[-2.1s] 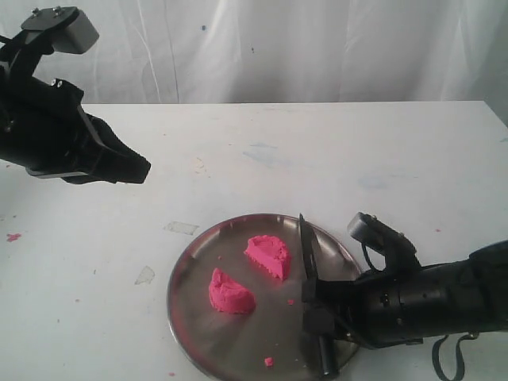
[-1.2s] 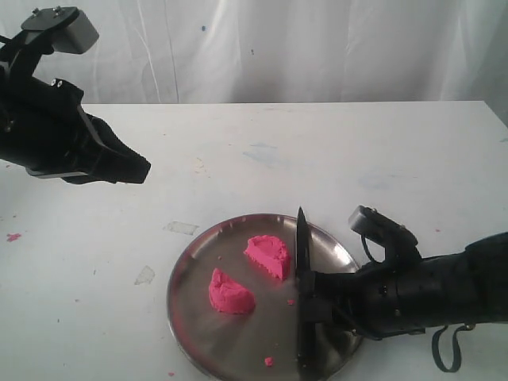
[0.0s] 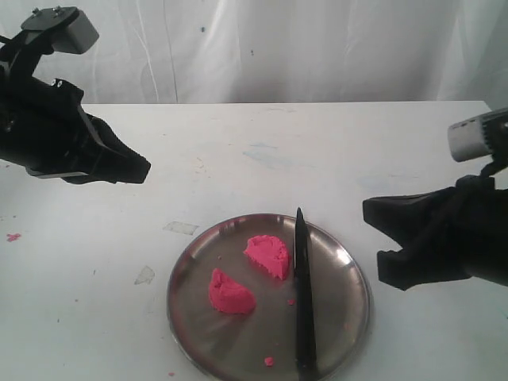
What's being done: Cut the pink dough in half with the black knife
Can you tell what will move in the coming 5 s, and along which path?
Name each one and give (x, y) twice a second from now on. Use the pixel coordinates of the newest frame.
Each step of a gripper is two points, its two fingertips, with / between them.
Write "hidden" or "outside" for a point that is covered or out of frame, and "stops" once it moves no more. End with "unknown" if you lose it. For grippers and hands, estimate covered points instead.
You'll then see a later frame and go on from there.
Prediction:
robot's right gripper: (366, 210)/(366, 210) (381, 208)/(381, 208) (407, 235)/(408, 235) (476, 200)/(476, 200) (480, 211)/(480, 211) (493, 192)/(493, 192) outside outside outside outside outside

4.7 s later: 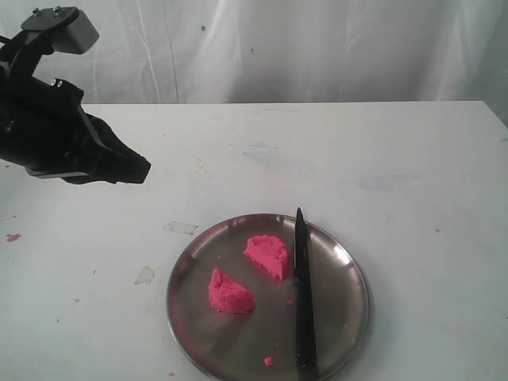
robot's left gripper: (143, 172)/(146, 172) (143, 172)/(146, 172) (143, 172)/(146, 172) (143, 172)/(146, 172) (143, 172)/(146, 172) (142, 154)/(145, 155) (13, 134)/(17, 135) outside outside stops

